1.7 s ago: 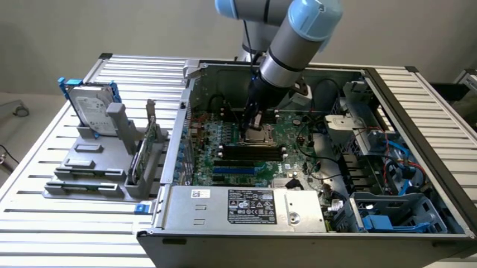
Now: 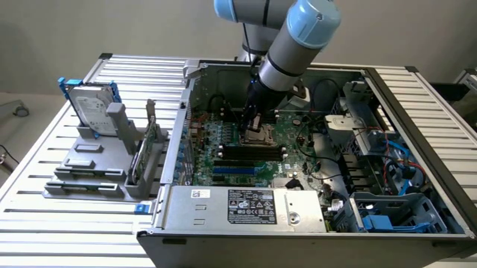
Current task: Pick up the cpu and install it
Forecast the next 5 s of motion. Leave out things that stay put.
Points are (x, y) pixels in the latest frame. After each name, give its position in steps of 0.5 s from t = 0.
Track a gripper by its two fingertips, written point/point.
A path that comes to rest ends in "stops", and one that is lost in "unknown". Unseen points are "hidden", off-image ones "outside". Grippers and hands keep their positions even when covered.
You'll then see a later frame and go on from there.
gripper: (242, 131)/(242, 130) (242, 131)/(242, 131) (242, 130)/(242, 130) (240, 129)/(240, 129) (234, 129)/(234, 129) (229, 129)/(229, 129) (227, 127)/(227, 127) (227, 127)/(227, 127) (227, 127)/(227, 127) (227, 127)/(227, 127) (222, 126)/(222, 125)

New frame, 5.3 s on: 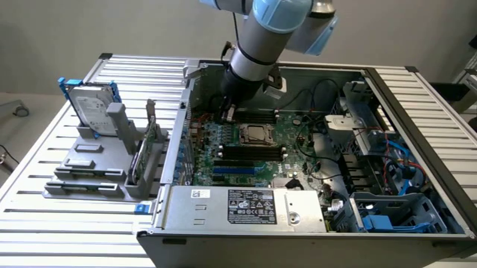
gripper: (221, 123)/(221, 123) (219, 120)/(219, 120) (220, 118)/(220, 118) (221, 116)/(221, 116) (222, 115)/(222, 115) (223, 115)/(224, 114) (225, 114)/(225, 114) (225, 114)/(225, 113) (223, 113)/(223, 113) stops

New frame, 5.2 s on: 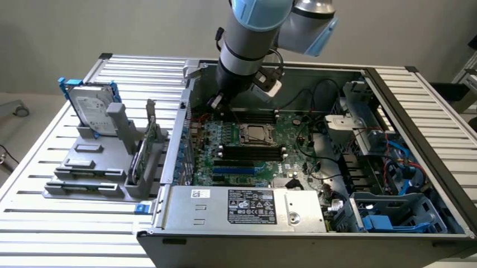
thin metal CPU socket lever: (236, 118) (236, 117) (236, 117) (236, 117) (236, 116) (237, 116) (238, 115) (238, 115) (241, 115) (244, 115) (246, 116)
gripper: (223, 110)/(223, 110) (224, 109)/(224, 109) (225, 108)/(225, 108) (226, 107)/(226, 107) (227, 106)/(227, 106) (228, 106)/(228, 105) (230, 105)/(230, 105) (233, 105)/(233, 105) (236, 105)/(236, 105) (239, 105)/(239, 105) (240, 105)/(240, 105)

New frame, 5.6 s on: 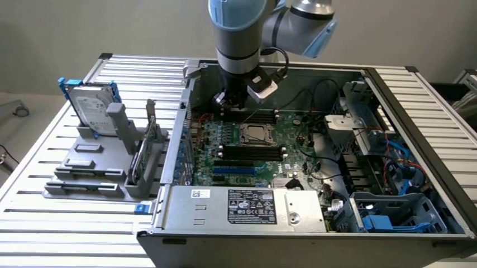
gripper: (240, 107)/(240, 107) (241, 108)/(241, 108) (242, 110)/(242, 109) (242, 112)/(243, 112) (243, 114)/(243, 114) stops

